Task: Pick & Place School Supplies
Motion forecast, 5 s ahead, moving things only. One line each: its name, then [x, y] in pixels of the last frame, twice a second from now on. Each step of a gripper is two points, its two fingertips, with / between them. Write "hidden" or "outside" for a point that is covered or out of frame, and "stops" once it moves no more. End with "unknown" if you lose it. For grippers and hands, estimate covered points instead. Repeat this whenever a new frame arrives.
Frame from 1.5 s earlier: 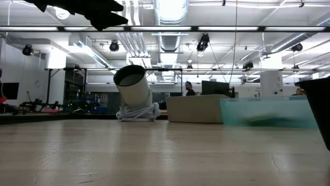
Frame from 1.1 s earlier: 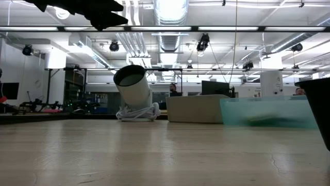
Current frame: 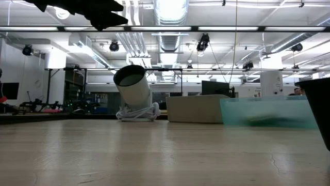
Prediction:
black slotted plastic basket: [324, 112] [324, 112] [324, 112] [324, 112] [324, 112] [324, 110] [325, 108] [322, 112] [321, 113] [321, 113] [316, 114]

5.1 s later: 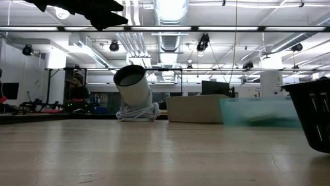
black slotted plastic basket: [315, 115] [305, 115] [297, 116] stops

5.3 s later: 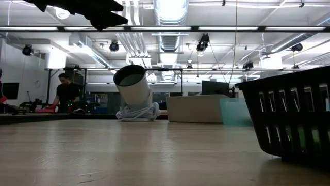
robot's right gripper: outside outside outside outside outside outside/[323, 16] outside/[318, 16] outside/[327, 44] outside outside outside

